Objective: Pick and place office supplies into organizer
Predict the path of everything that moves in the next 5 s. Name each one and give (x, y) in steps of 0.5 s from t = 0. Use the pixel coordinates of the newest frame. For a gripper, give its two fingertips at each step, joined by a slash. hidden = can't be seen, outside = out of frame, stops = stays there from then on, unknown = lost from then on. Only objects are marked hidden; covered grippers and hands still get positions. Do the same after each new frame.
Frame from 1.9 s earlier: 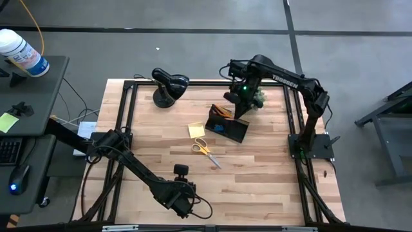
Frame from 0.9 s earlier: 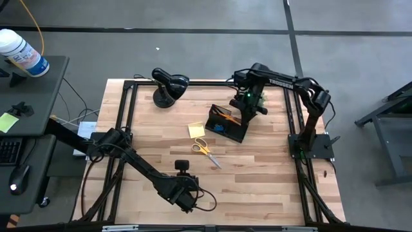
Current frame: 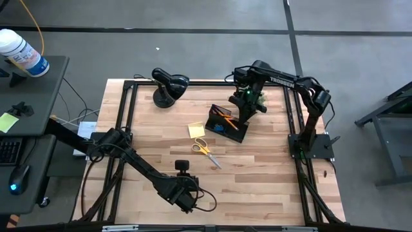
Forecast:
robot's left gripper: (190, 177)/(190, 177) (190, 178)/(190, 178) (190, 178)/(190, 178) (190, 175)/(190, 175) (181, 165)/(181, 165) (175, 142)/(175, 142) (193, 153)/(193, 153) (195, 140)/(195, 140) (203, 149)/(203, 149) (192, 151)/(192, 151) (195, 147)/(195, 147)
robot's right gripper: (241, 123)/(243, 124) (242, 120)/(243, 120) (245, 131)/(245, 131) (250, 149)/(250, 149) (251, 167)/(251, 167) (234, 175)/(234, 175) (232, 170)/(232, 170) (247, 162)/(247, 162) (258, 146)/(258, 146) (264, 133)/(264, 133) (262, 130)/(262, 129)

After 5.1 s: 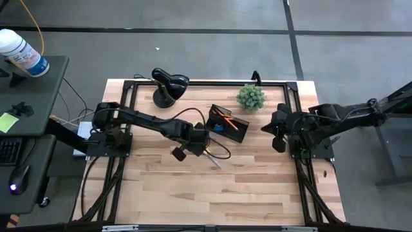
yellow-handled scissors: (205, 151) (205, 151) (205, 151) (204, 153) (202, 153) (205, 151) (209, 141) hidden hidden (220, 95) (219, 98)
robot's left gripper: (196, 146)/(196, 146) (197, 144)/(197, 144) (200, 143)/(195, 145) (200, 144)/(196, 147) (199, 143)/(196, 145) (198, 144)/(197, 146) (204, 138)/(203, 139) (211, 113)/(210, 115) (216, 91)/(214, 93) (220, 83)/(218, 84) (219, 85)/(218, 86)
robot's right gripper: (261, 130)/(261, 129) (259, 128)/(259, 127) (258, 129)/(258, 129) (258, 130)/(258, 129) (258, 129)/(258, 129) (258, 129)/(258, 129) (261, 130)/(261, 130) (271, 123)/(271, 122) stops

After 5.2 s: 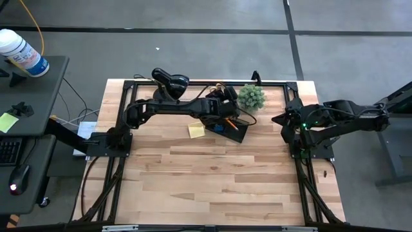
yellow-handled scissors: (218, 99) (218, 104) (218, 107) (218, 106) (218, 106) hidden (218, 108) stops
robot's left gripper: (219, 88)/(217, 88) (215, 91)/(214, 92) (219, 97)/(216, 98) (219, 92)/(212, 95) (225, 82)/(218, 87) (206, 103)/(205, 112) (197, 121)/(196, 129) (199, 128)/(197, 136) (197, 124)/(196, 132) (196, 119)/(195, 127) (203, 119)/(202, 126)

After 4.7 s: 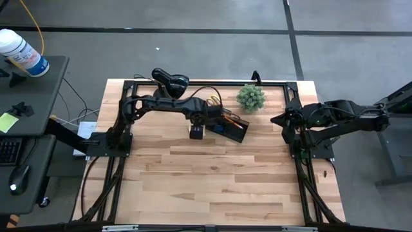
yellow sticky note pad: (196, 130) (196, 130) (196, 130) (196, 130) (196, 130) (196, 131) (196, 137) (196, 142) (200, 147) stops
robot's left gripper: (198, 118)/(198, 126) (201, 119)/(200, 127) (201, 117)/(200, 124) (192, 117)/(193, 125) (191, 121)/(192, 128) (193, 124)/(194, 131) (194, 126)/(194, 128) (192, 135)/(192, 135) (200, 144)/(200, 144) (212, 138)/(212, 138) (206, 137)/(206, 137)
robot's right gripper: (270, 121)/(270, 120) (270, 121)/(270, 121) (270, 121)/(270, 120) (270, 120)/(270, 120) (265, 122)/(265, 122) (262, 125)/(262, 125) (262, 125)/(262, 125) (262, 125)/(263, 125) (265, 123)/(265, 122) (268, 121)/(268, 120) (268, 121)/(268, 121)

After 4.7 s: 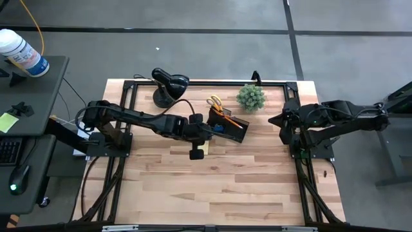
yellow sticky note pad: (201, 147) (201, 147) (201, 147) (201, 147) (205, 146) (217, 142) (225, 142) (227, 142) (230, 137) (234, 135) (235, 133)
robot's left gripper: (208, 139)/(208, 139) (206, 138)/(206, 141) (205, 137)/(203, 145) (204, 140)/(203, 144) (203, 142)/(203, 142) (219, 137)/(219, 137) (226, 136)/(226, 136) (228, 138)/(228, 138) (234, 133)/(234, 133) (237, 132)/(237, 132) (237, 128)/(237, 128)

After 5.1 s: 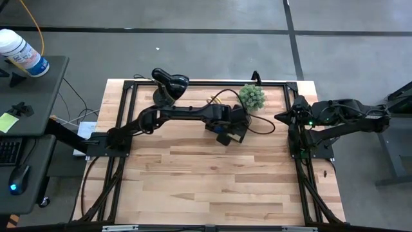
robot's left gripper: (237, 128)/(237, 128) (237, 125)/(237, 125) (238, 126)/(237, 127) (238, 126)/(237, 128) (233, 130)/(233, 131) (247, 127)/(247, 127) (259, 136)/(259, 136) (232, 116)/(232, 116) (201, 112)/(201, 112) (176, 115)/(176, 115) (168, 117)/(168, 117)

